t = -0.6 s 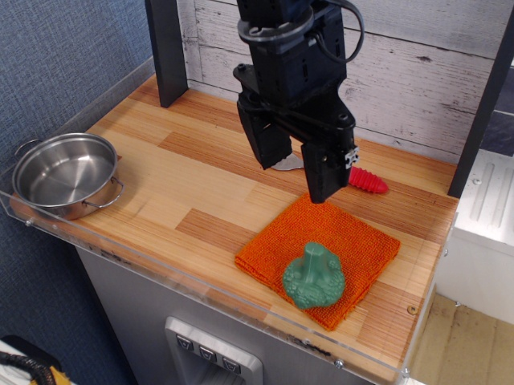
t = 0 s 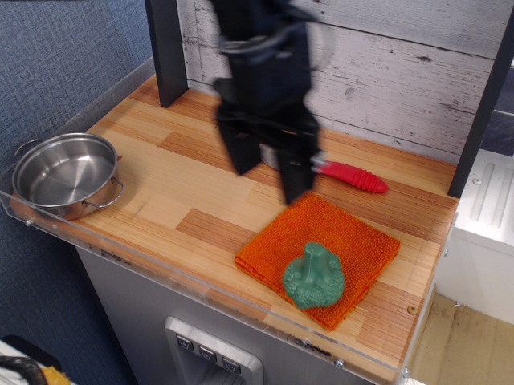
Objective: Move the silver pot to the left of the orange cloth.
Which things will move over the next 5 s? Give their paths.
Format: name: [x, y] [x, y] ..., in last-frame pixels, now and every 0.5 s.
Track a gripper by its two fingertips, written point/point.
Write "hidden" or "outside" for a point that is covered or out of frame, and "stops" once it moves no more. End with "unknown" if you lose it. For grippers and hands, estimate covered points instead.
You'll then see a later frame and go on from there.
silver pot: [67, 176] [67, 176] [67, 176] [67, 176] [67, 176] [67, 176] [63, 175] [63, 172] [84, 167] [132, 166] [169, 185]
black robot gripper: [243, 172]/[293, 201] [186, 170]/[239, 190] [129, 168]/[184, 179] [97, 170]/[151, 174] [89, 173]/[145, 176] [95, 185]/[143, 186] [98, 182]/[126, 188] [98, 175]/[117, 184] [119, 167]/[137, 177] [170, 166]/[186, 174] [206, 178]/[222, 182]

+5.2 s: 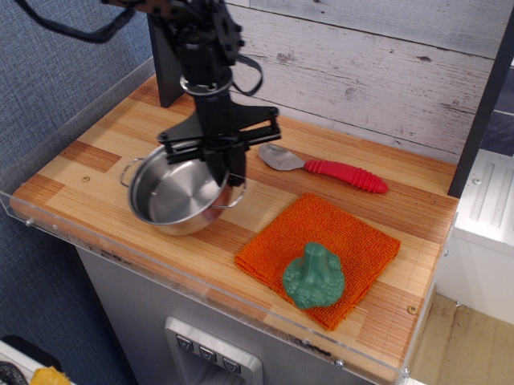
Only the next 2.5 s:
silver pot: [182, 189] [192, 195] [192, 194] [188, 194] stops
black robot gripper: [222, 184]/[237, 186] [234, 193]/[250, 193] [236, 196]/[254, 195] [218, 200]/[255, 192] [181, 169]/[236, 167] [144, 125]/[201, 129]

